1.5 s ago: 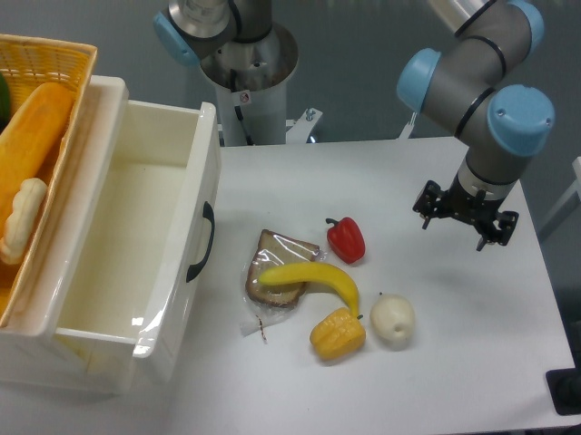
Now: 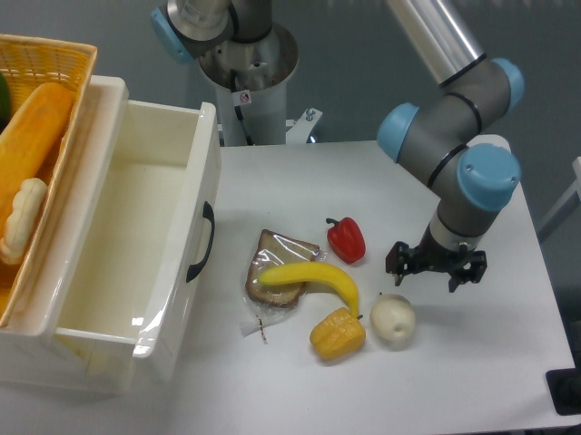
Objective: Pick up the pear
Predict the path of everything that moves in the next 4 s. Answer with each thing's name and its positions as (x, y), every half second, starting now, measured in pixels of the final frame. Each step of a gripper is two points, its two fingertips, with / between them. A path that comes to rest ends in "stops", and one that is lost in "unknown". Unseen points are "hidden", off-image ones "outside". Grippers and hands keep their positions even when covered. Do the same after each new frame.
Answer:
pale white pear: (393, 320) (393, 320) (394, 320) (395, 320) (396, 318) (407, 314) (417, 301) (425, 281) (432, 261)
gripper: (448, 288)/(398, 282) (436, 301)/(387, 296) (427, 313)/(378, 307) (419, 314)/(379, 310) (414, 315)/(379, 311) (431, 307)/(395, 304) (436, 304)/(400, 301) (453, 286)/(414, 283) (453, 261)/(413, 255)

